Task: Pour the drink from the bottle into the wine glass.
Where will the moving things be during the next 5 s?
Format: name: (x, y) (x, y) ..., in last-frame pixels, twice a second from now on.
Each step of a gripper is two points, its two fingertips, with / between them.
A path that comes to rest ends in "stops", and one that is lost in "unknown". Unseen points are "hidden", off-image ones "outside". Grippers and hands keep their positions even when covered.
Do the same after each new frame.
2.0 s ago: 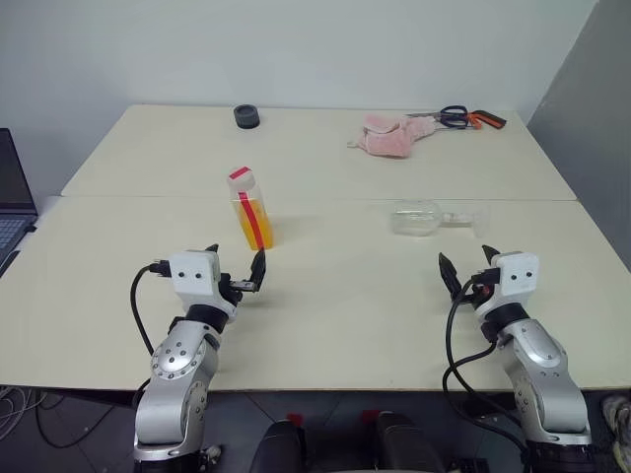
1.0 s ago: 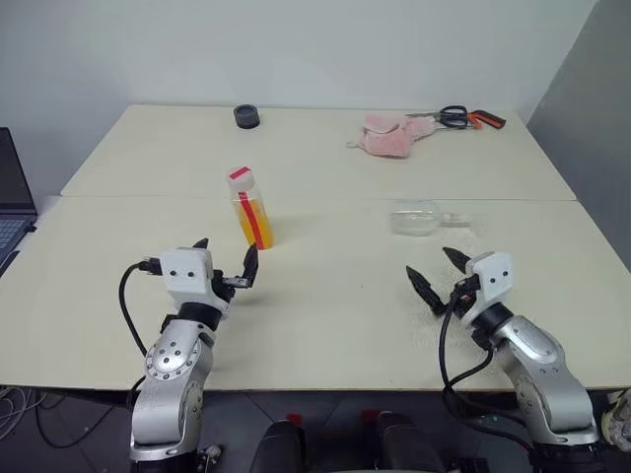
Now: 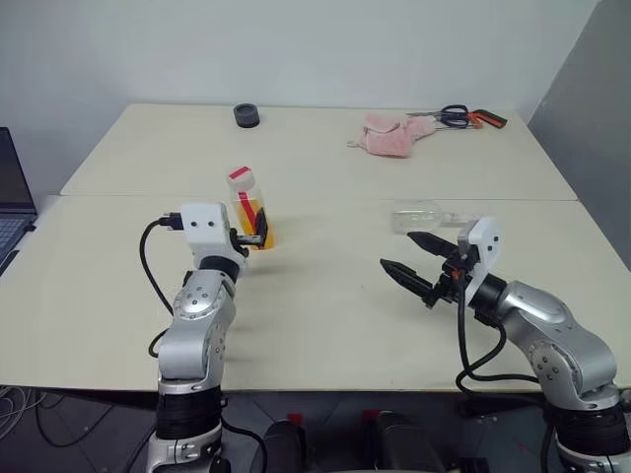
bottle of orange drink: (252, 214) (252, 214) (252, 214) (252, 214) (254, 214) (255, 215) (257, 215) (303, 233) (348, 250) (372, 263) (379, 267)
white bottle cap with red stripe: (241, 177) (241, 177) (241, 177) (241, 177) (242, 177) (244, 177) (247, 177) (297, 193) (347, 208) (377, 226) (387, 234)
left gripper: (214, 205)/(262, 207) (223, 198)/(270, 200) (226, 194)/(273, 196) (228, 194)/(275, 196) (231, 192)/(272, 193) (235, 192)/(268, 193) (239, 192)/(266, 193) (288, 205)/(314, 214) (338, 219)/(362, 235) (367, 234)/(384, 256) (377, 240)/(394, 264)
right gripper: (380, 259)/(406, 234) (381, 259)/(407, 235) (379, 254)/(405, 230) (377, 251)/(403, 227) (376, 250)/(402, 226) (375, 249)/(401, 225) (373, 249)/(398, 225) (374, 250)/(400, 221) (375, 250)/(401, 218) (365, 239)/(395, 205) (367, 233)/(386, 212)

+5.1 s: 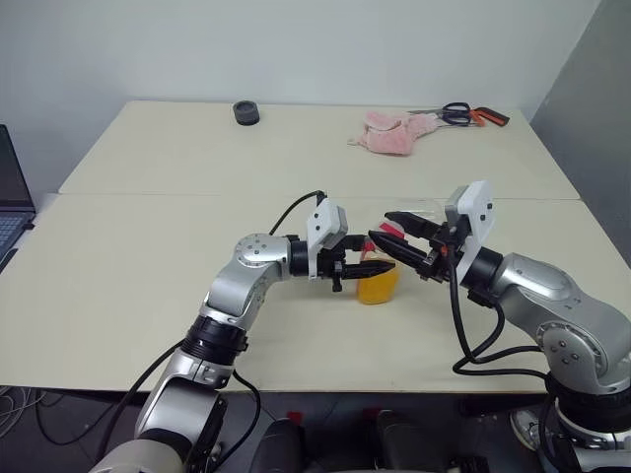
bottle of orange drink: (380, 268) (378, 264) (377, 260) (379, 249) (376, 250) (373, 249) (368, 253) (372, 249) (375, 243) (372, 244) (365, 248)
white bottle cap with red stripe: (388, 235) (386, 230) (383, 225) (385, 212) (385, 214) (380, 213) (372, 217) (375, 213) (380, 207) (375, 209) (367, 213)
left gripper: (378, 240)/(395, 265) (376, 237)/(394, 261) (373, 232)/(391, 255) (375, 221)/(392, 244) (373, 223)/(390, 246) (370, 222)/(387, 246) (364, 226)/(381, 251) (367, 223)/(384, 247) (370, 217)/(387, 241) (367, 218)/(383, 242) (360, 223)/(377, 247)
right gripper: (368, 232)/(385, 214) (372, 233)/(388, 208) (379, 236)/(394, 197) (362, 217)/(400, 193) (361, 214)/(403, 193) (361, 214)/(388, 200) (358, 224)/(374, 203) (361, 221)/(385, 194) (359, 212)/(397, 189) (354, 214)/(388, 194) (350, 220)/(373, 199)

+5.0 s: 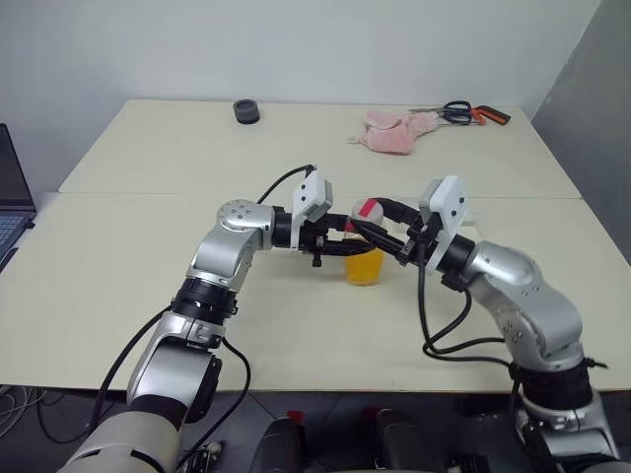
right gripper: (350, 220)/(373, 199) (352, 229)/(375, 199) (355, 238)/(380, 198) (350, 231)/(380, 187) (349, 221)/(382, 181) (352, 219)/(388, 180) (358, 221)/(393, 182) (362, 223)/(398, 185) (369, 224)/(403, 186) (373, 223)/(407, 184) (366, 238)/(397, 197)

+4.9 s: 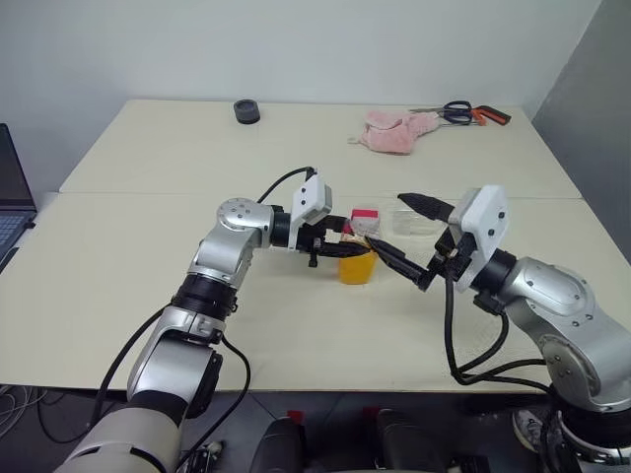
white bottle cap with red stripe: (365, 218) (365, 214) (367, 213) (368, 216) (369, 218) (370, 218) (370, 217) (371, 217) (384, 212) (476, 274) (476, 305)
right gripper: (365, 236)/(396, 196) (369, 243)/(399, 202) (368, 222)/(398, 183) (354, 232)/(381, 195) (347, 232)/(373, 196) (347, 228)/(370, 197) (349, 223)/(369, 198) (351, 218)/(368, 200) (365, 213)/(381, 194) (458, 273)/(476, 261) (460, 305)/(493, 289)

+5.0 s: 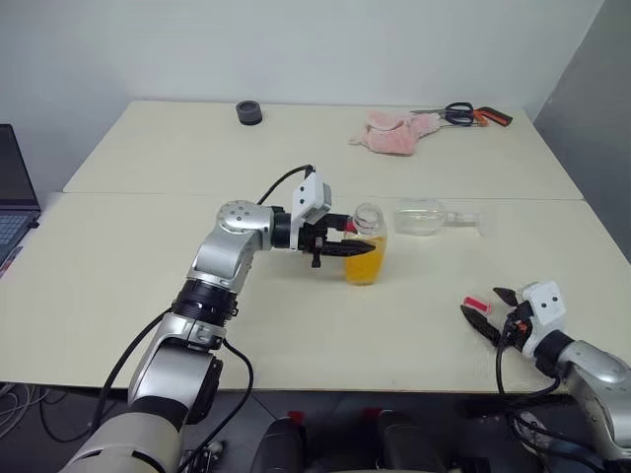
bottle of orange drink: (365, 246) (300, 213) (235, 188) (224, 185) (221, 186) (221, 186) (221, 186) (221, 186) (221, 186) (214, 188) (213, 188)
clear wine glass: (435, 218) (435, 218) (435, 218) (435, 218) (435, 218) (435, 218) (435, 218) (435, 218) (435, 218) (410, 204) (366, 189)
left gripper: (361, 223)/(377, 247) (289, 193)/(311, 208) (216, 170)/(244, 177) (205, 168)/(233, 173) (196, 166)/(243, 179) (181, 200)/(227, 209) (227, 212)/(262, 232) (272, 224)/(297, 255) (311, 233)/(326, 272) (291, 238)/(312, 271) (264, 242)/(291, 269)
right gripper: (460, 305)/(493, 289) (389, 284)/(416, 256) (313, 257)/(334, 219) (309, 253)/(333, 219) (310, 248)/(335, 214) (338, 278)/(362, 242) (380, 260)/(396, 226) (421, 241)/(430, 209) (455, 225)/(456, 193) (428, 214)/(431, 194) (378, 206)/(383, 198)

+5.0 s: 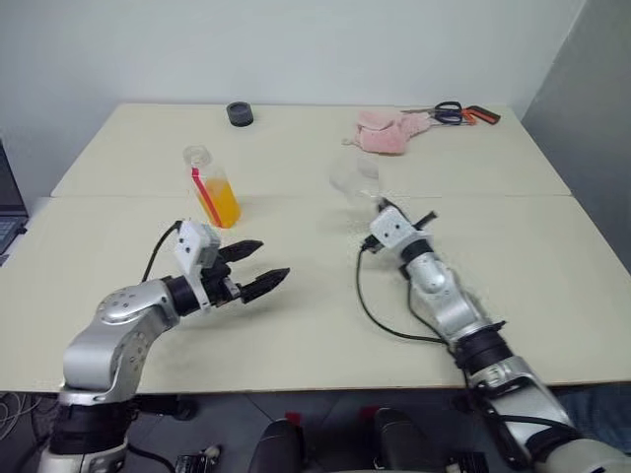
bottle of orange drink: (213, 188) (221, 186) (213, 188) (213, 188) (213, 188) (213, 188) (220, 186) (220, 186) (220, 186) (229, 179) (246, 167)
clear wine glass: (366, 189) (317, 193) (318, 199) (319, 199) (319, 199) (319, 199) (324, 198) stops
left gripper: (264, 242)/(291, 269) (230, 209)/(262, 235) (231, 179)/(262, 209) (231, 183)/(262, 215) (229, 200)/(260, 231) (211, 224)/(248, 246) (159, 219)/(204, 226) (185, 197)/(224, 206) (197, 177)/(235, 186) (211, 164)/(245, 171) (233, 153)/(259, 161)
right gripper: (378, 206)/(383, 198) (317, 215)/(326, 212) (315, 220)/(324, 217) (307, 237)/(333, 224) (317, 259)/(343, 236) (339, 283)/(363, 253) (336, 298)/(355, 258) (332, 293)/(351, 252) (331, 287)/(353, 248) (336, 277)/(359, 237) (343, 263)/(369, 222)

